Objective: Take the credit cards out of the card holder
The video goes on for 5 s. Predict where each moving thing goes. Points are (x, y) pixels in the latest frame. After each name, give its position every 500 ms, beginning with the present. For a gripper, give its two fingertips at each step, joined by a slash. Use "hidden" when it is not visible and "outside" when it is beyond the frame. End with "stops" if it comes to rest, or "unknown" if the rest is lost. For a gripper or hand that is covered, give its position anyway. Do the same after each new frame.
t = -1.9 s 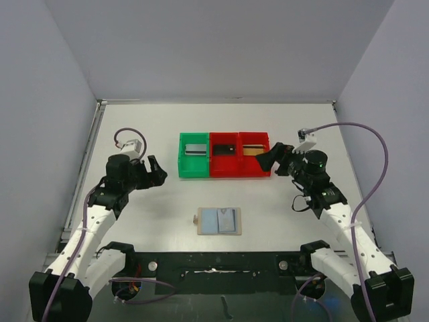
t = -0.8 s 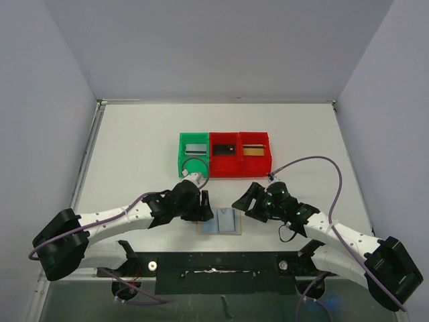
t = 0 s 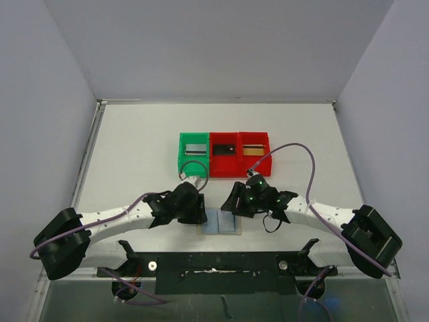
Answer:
robot's right gripper: (222, 209)/(231, 213) (223, 210)/(232, 214) (222, 212)/(229, 214) (221, 210)/(228, 212) (223, 210)/(231, 213) (222, 211)/(230, 213) (222, 210)/(231, 211) (220, 212)/(229, 212) (217, 210)/(223, 210) stops

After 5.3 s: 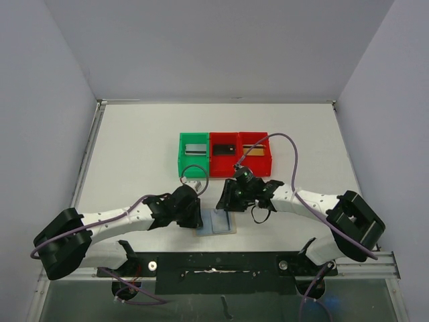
silver credit card with black stripe: (221, 221) (221, 221) (221, 221) (220, 221) (217, 220) (208, 220) (202, 221) stops
robot's left gripper: (200, 225)/(202, 225) (198, 227)/(201, 227) (197, 227)/(200, 227) (198, 227)/(200, 227) (198, 227)/(200, 227) (198, 227)/(200, 227) (189, 223)/(193, 223) (193, 222)/(199, 221) (192, 225)/(198, 225) stops
robot's right gripper: (217, 208)/(223, 209) (216, 211)/(224, 213) (215, 210)/(224, 210) (215, 211)/(224, 211) (215, 211)/(220, 211) (204, 208)/(209, 208) (196, 209)/(202, 210) (208, 207)/(217, 209) (207, 212)/(214, 213) (204, 214)/(209, 215) (206, 217)/(210, 218)

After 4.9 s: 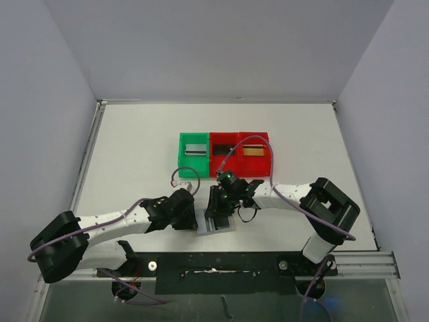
robot's right gripper: (206, 216)/(211, 217) (207, 218)/(207, 218) (209, 216)/(209, 216) (212, 215)/(212, 215) (214, 214)/(214, 214) (215, 213)/(215, 213) (209, 215)/(214, 215) (206, 216)/(211, 216) (208, 217)/(208, 217) (214, 216)/(215, 216) (213, 216)/(214, 217)

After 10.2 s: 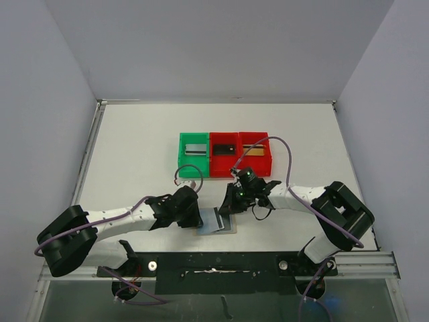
silver credit card with black stripe: (213, 219) (214, 219) (213, 220) (212, 220) (215, 212) (220, 200) (223, 190) hidden hidden hidden hidden
robot's left gripper: (200, 224)/(202, 224) (205, 219)/(209, 219) (205, 225)/(206, 225) (205, 225)/(205, 224) (205, 224)/(205, 224) (197, 220)/(200, 219) (170, 198)/(183, 193) (141, 179)/(158, 173) (131, 175)/(149, 170) (127, 174)/(146, 168) (126, 174)/(144, 167)
robot's right gripper: (220, 213)/(220, 213) (220, 214)/(220, 214) (218, 215)/(220, 216) (214, 218)/(216, 219) (216, 215)/(216, 215) (223, 199)/(223, 199) (224, 195)/(224, 195) (218, 171)/(218, 171) (200, 144)/(200, 144) (195, 144)/(195, 144) (195, 143)/(195, 143)

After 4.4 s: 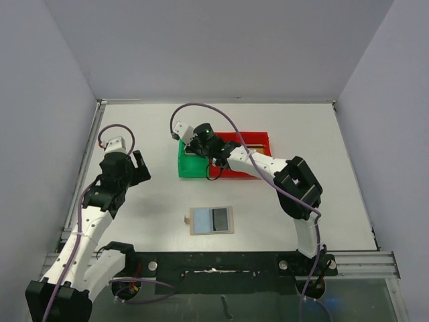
robot's right gripper: (196, 144)/(196, 144) (195, 143)/(195, 143) (196, 144)/(196, 144) (196, 147)/(197, 145) (192, 148)/(193, 147) (187, 149)/(187, 149) (192, 161)/(193, 161) (191, 158)/(192, 158) (191, 159)/(191, 159) (193, 160)/(194, 159) (200, 156)/(201, 155)

